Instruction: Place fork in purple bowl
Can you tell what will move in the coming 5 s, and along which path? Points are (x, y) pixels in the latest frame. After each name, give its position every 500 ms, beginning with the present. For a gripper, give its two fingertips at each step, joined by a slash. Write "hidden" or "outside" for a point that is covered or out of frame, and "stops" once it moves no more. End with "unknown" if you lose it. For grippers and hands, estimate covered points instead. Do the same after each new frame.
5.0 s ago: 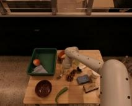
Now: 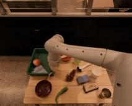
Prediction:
metal fork: (51, 74) (50, 75) (49, 76) (47, 77) (46, 77) (45, 78) (44, 79) (43, 80) (41, 82) (39, 85) (39, 88)
robot's right gripper: (53, 70)/(52, 69) (52, 71)/(51, 71) (50, 73)/(49, 73) (48, 75)/(47, 75) (47, 76)/(46, 75) (45, 77)/(44, 76) (44, 77)/(43, 77) (42, 78)/(41, 77) (41, 79)/(40, 79) (39, 82)/(38, 82) (39, 85)/(38, 85)

